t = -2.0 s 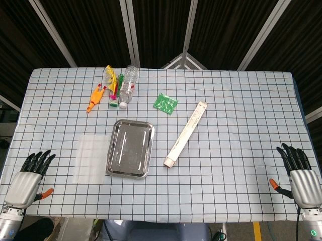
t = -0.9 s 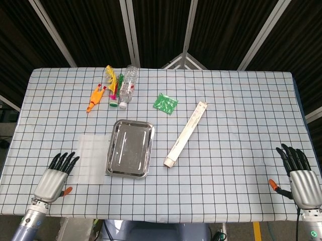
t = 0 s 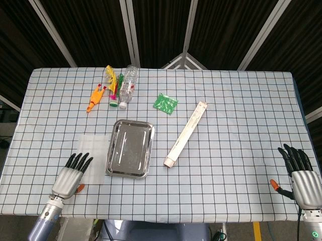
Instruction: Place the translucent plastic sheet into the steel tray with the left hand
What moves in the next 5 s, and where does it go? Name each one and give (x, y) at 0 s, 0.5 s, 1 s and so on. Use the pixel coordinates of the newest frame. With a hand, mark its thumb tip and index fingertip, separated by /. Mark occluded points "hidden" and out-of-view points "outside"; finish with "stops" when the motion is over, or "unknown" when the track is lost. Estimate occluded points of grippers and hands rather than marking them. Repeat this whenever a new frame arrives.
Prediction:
translucent plastic sheet: (91, 159) (92, 158) (92, 156) (93, 150) (95, 143) (95, 139) (96, 134) (96, 130) (96, 126) (97, 123) (108, 127)
left robot hand: (84, 185)/(93, 157) (85, 183)/(93, 157) (84, 180)/(92, 155) (84, 174)/(92, 151) (85, 166)/(93, 145) (83, 160)/(90, 142) (83, 154)/(86, 144) (82, 148)/(84, 140) (82, 143)/(83, 137) (84, 138)/(85, 133) (96, 139)/(99, 135)

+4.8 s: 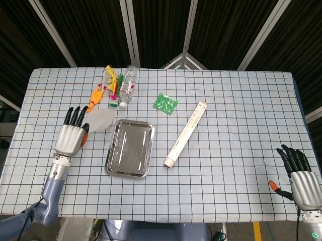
translucent plastic sheet: (98, 120) (125, 137) (146, 150) (134, 150) (127, 149) (126, 148) (131, 148) (134, 149) stops
left robot hand: (87, 133)/(88, 129) (111, 150)/(115, 145) (129, 164)/(135, 159) (112, 162)/(118, 156) (103, 161)/(109, 155) (104, 161)/(109, 155) (109, 168)/(120, 151) (109, 171)/(122, 150) (112, 170)/(126, 154) (121, 171)/(134, 157) (124, 168)/(138, 154)

